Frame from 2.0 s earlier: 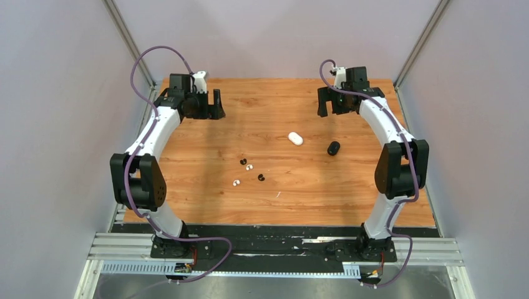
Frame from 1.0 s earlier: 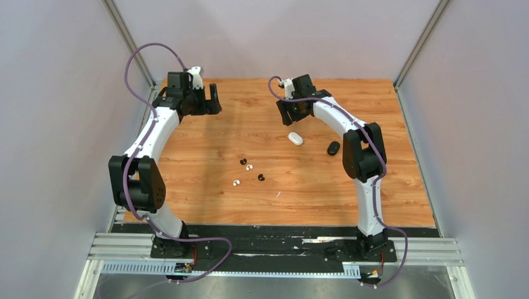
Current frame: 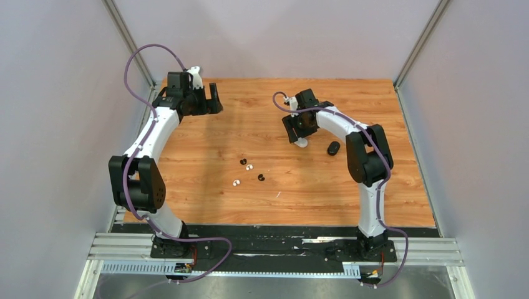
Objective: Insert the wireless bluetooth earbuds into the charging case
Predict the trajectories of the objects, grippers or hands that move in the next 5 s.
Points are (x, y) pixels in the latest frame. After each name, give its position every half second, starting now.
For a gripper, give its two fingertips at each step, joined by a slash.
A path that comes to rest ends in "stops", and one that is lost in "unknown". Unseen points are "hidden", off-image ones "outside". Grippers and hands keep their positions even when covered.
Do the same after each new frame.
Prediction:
white charging case: (300, 141) (300, 142) (298, 139) (293, 120) (281, 81) (279, 80) (279, 82) (280, 81) (281, 80) (278, 87) (271, 100)
robot's left gripper: (202, 110)/(222, 108) (207, 112)/(226, 110) (211, 112)/(229, 110) (234, 93)/(246, 98) (263, 80)/(270, 91) (270, 79)/(275, 88) (274, 77)/(279, 86) (275, 76)/(280, 85) (279, 80)/(280, 84) (278, 81)/(279, 85) (269, 100)/(270, 104)
robot's right gripper: (291, 142)/(302, 137) (295, 146)/(306, 140) (301, 144)/(304, 141) (298, 114)/(303, 107) (283, 84)/(287, 76) (280, 84)/(284, 76) (279, 88)/(283, 79) (281, 87)/(286, 79) (281, 86)/(286, 78) (275, 96)/(288, 72) (288, 99)/(295, 77)

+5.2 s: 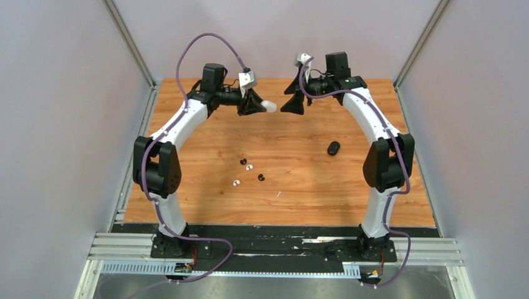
robot's left gripper: (266, 105)/(267, 110) (267, 108)/(268, 114) (265, 108)/(266, 113) (265, 107)/(266, 112) (268, 105)/(269, 109) (269, 103)/(270, 107) (269, 101)/(270, 105) (268, 98)/(270, 103) (262, 95)/(269, 105) (262, 78)/(267, 86) (262, 95)/(267, 101)
robot's right gripper: (281, 109)/(285, 93) (276, 116)/(278, 101) (272, 114)/(275, 101) (277, 105)/(282, 93) (279, 102)/(283, 94) (278, 102)/(280, 96) (278, 100)/(279, 98) (278, 99)/(278, 98) (280, 99)/(281, 98) (274, 101)/(274, 100) (273, 107)/(273, 106)

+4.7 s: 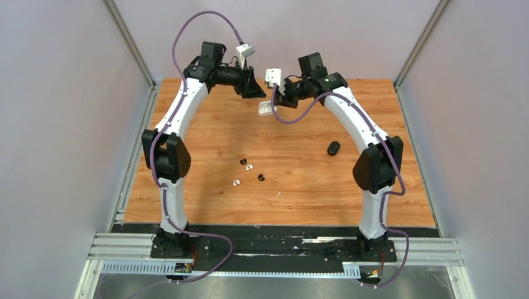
white charging case: (266, 108) (265, 112) (265, 114) (264, 115) (264, 115) (264, 118) (250, 103) (237, 99) (236, 102) (229, 97) (225, 105)
robot's left gripper: (261, 89)/(267, 95) (264, 99)/(269, 105) (267, 102)/(270, 106) (266, 104)/(269, 109) (267, 107)/(268, 108) (266, 111)/(266, 113) (252, 96)/(253, 98) (236, 92)/(238, 94) (234, 94)/(236, 96) (227, 88)/(229, 90) (222, 98)/(224, 100)
robot's right gripper: (274, 104)/(274, 103) (273, 108)/(273, 107) (273, 109)/(273, 107) (272, 109)/(272, 108) (272, 110)/(272, 108) (272, 111)/(275, 102) (288, 104)/(294, 96) (261, 136)/(265, 128) (253, 152)/(254, 145) (246, 164)/(246, 157) (247, 167)/(247, 161)

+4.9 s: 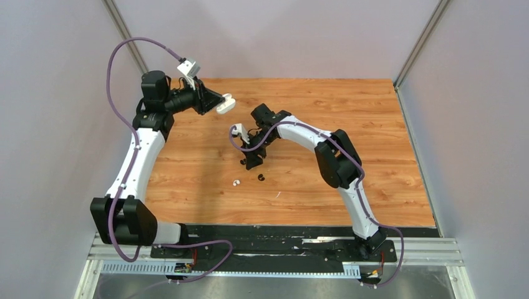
white charging case: (226, 104) (224, 108) (223, 111) (223, 113) (223, 115) (223, 118) stops
robot's left gripper: (222, 96)/(224, 98) (220, 101)/(221, 103) (219, 103)/(220, 104) (219, 104)/(220, 105) (219, 106)/(221, 107) (219, 110)/(221, 111) stops
robot's right gripper: (247, 169)/(247, 162) (244, 166)/(244, 159) (238, 172)/(238, 165) (235, 176)/(234, 168) (236, 178)/(235, 170) (237, 182)/(235, 175) (238, 184)/(237, 178) (238, 185)/(237, 180) stops

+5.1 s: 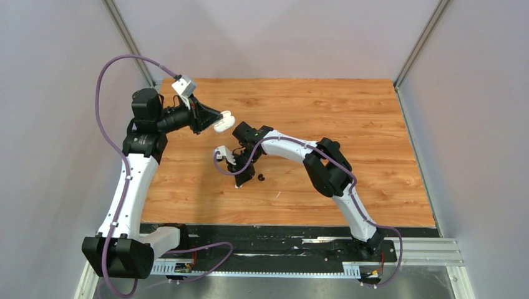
white charging case: (224, 121) (226, 121) (236, 118) (246, 119) (251, 125) (249, 129) (248, 131) stops
white earbud: (237, 186) (243, 175) (257, 133) (263, 111) hidden hidden hidden hidden hidden hidden hidden
robot's left gripper: (220, 113)/(221, 114) (220, 112)/(222, 113) (230, 110)/(231, 111) (249, 110)/(249, 112) (251, 114)/(252, 115) (251, 117)/(251, 119) (250, 120)/(250, 122) (249, 122)/(250, 124) stops
robot's right gripper: (238, 186)/(238, 183) (243, 174)/(243, 174) (272, 122)/(271, 121) (261, 108)/(261, 107) (247, 127)/(247, 126) (245, 129)/(245, 127) (243, 131)/(243, 129) (243, 134)/(242, 133) (241, 139)/(239, 133) (246, 140)/(244, 127) (246, 145)/(248, 124)

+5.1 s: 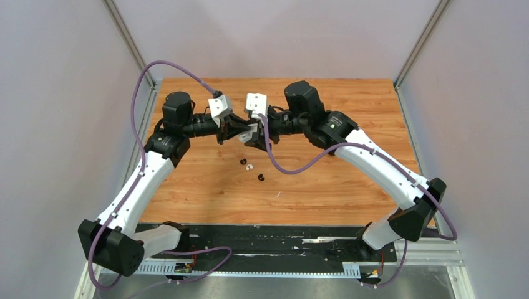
white charging case: (247, 134) (246, 135) (246, 135) (246, 135) (246, 135) (242, 129) (229, 131) (220, 129) (219, 127) stops
white earbud: hidden hidden hidden hidden hidden (245, 127) (233, 130) (224, 127) (222, 125) stops
robot's left gripper: (250, 124)/(251, 127) (249, 125)/(250, 127) (249, 126)/(250, 128) (248, 125)/(249, 128) (248, 125)/(249, 128) (244, 121)/(244, 123) (227, 122)/(229, 124) (217, 121)/(219, 122) (216, 119)/(217, 120) stops
robot's right gripper: (245, 143)/(248, 123) (242, 137)/(247, 117) (241, 135)/(246, 116) (242, 138)/(246, 119) (244, 132)/(248, 115) (254, 132)/(259, 115) (260, 149)/(261, 140) (249, 159)/(250, 154) (249, 165)/(251, 161) (250, 169)/(252, 164) (253, 166)/(253, 166)

